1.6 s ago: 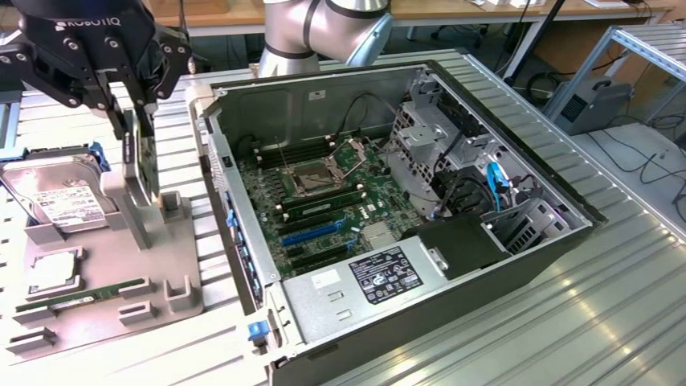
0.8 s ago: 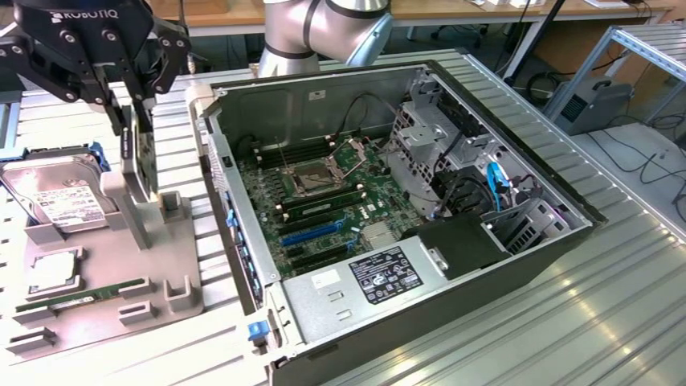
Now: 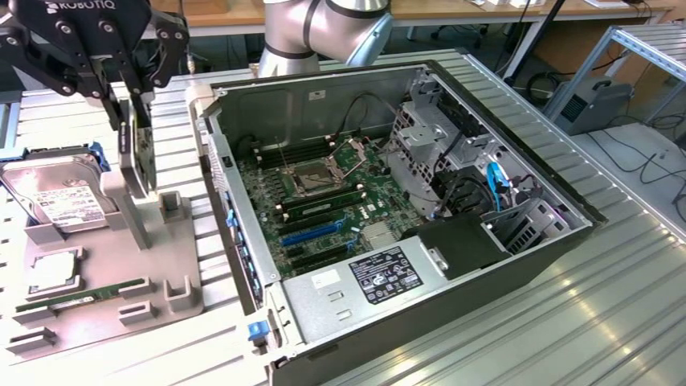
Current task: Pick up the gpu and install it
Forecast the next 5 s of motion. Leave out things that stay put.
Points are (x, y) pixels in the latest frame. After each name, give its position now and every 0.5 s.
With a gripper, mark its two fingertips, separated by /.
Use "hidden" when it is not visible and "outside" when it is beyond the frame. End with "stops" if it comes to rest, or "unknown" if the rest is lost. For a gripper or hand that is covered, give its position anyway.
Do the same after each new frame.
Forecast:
gripper: (143, 121)/(123, 123) (142, 118)/(122, 120) (141, 115)/(121, 117) (139, 111)/(119, 113) (138, 107)/(117, 109) (138, 107)/(117, 109) (139, 108)/(118, 110) (141, 109)/(120, 111) (144, 111)/(123, 113) (149, 111)/(128, 113) (153, 111)/(132, 113)

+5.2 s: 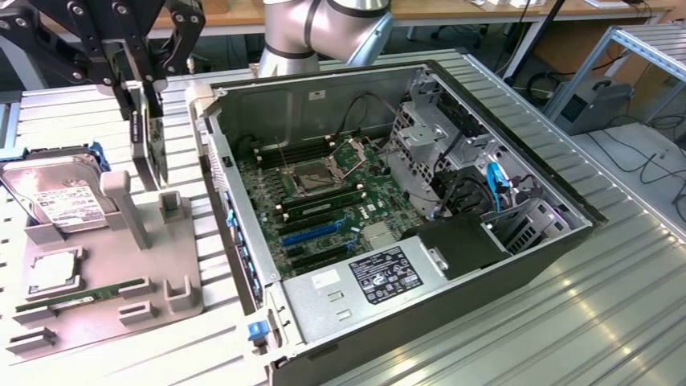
graphics card: (148, 142) (151, 142) (154, 141) (156, 140) (160, 140) (164, 140) (169, 139) (172, 138) stops
gripper: (155, 111)/(134, 113) (158, 111)/(137, 113) (160, 111)/(140, 113) (163, 111)/(143, 113) (166, 111)/(146, 113) (171, 110)/(151, 112) (174, 110)/(155, 112) (177, 110)/(157, 112) (180, 110)/(160, 112) stops

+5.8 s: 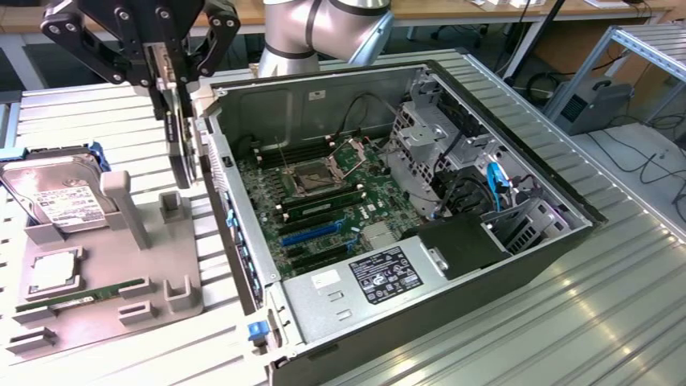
graphics card: (180, 138) (182, 138) (183, 139) (185, 139) (187, 139) (188, 140) (190, 141) (194, 141) (199, 142) (205, 143) (210, 143)
gripper: (185, 111)/(166, 113) (187, 111)/(167, 114) (188, 112)/(169, 114) (191, 112)/(172, 114) (192, 113)/(173, 115) (193, 113)/(174, 115) (195, 114)/(176, 116) (198, 115)/(180, 118) (204, 116)/(186, 118) (209, 116)/(191, 119) (216, 116)/(198, 119)

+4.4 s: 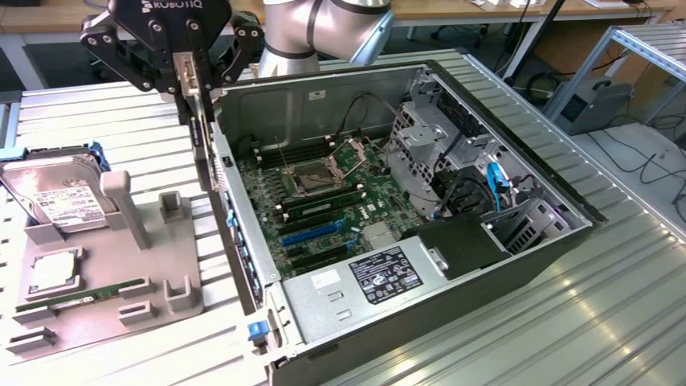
graphics card: (204, 143) (209, 143) (214, 142) (220, 141) (225, 140) (232, 140) (263, 146) (292, 152) (304, 155) (307, 156) (311, 156)
gripper: (208, 116)/(190, 119) (215, 116)/(197, 119) (220, 116)/(202, 118) (226, 116)/(208, 118) (230, 116)/(213, 118) (236, 116)/(219, 119) (269, 122)/(254, 124) (293, 133)/(278, 135) (306, 136)/(293, 138) (309, 136)/(296, 138) (312, 137)/(298, 139)

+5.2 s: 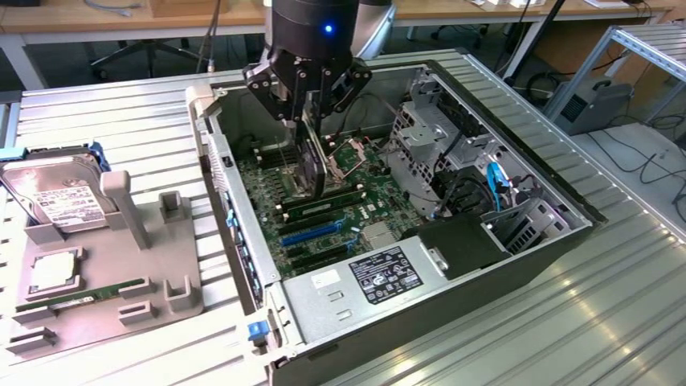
graphics card: (312, 157) (313, 157) (315, 158) (317, 159) (318, 160) (319, 161) (320, 162) (321, 163) (322, 165) (325, 167) (330, 167)
gripper: (313, 137)/(299, 139) (315, 138)/(301, 140) (317, 139)/(303, 141) (318, 140)/(305, 142) (319, 142)/(306, 144) (320, 143)/(307, 145) (321, 144)/(308, 146) (321, 146)/(309, 149) (322, 149)/(309, 151) (325, 150)/(313, 152) (330, 149)/(318, 151)

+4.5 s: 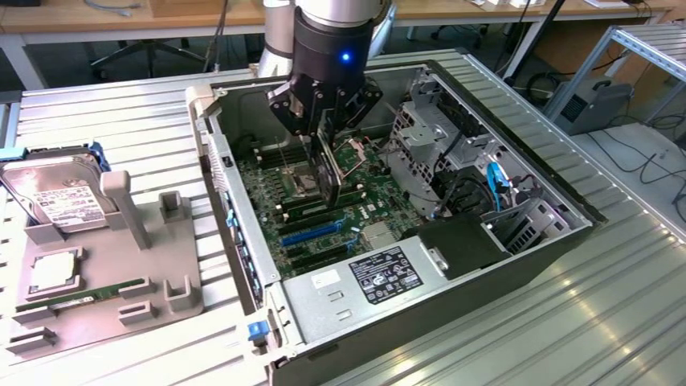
graphics card: (325, 167) (330, 167) (336, 166) (342, 165) (348, 164) (353, 163) stops
gripper: (325, 150)/(313, 152) (330, 149)/(318, 151) (336, 149)/(324, 150) (342, 148)/(330, 150) (347, 147)/(336, 149) (353, 147)/(341, 149) stops

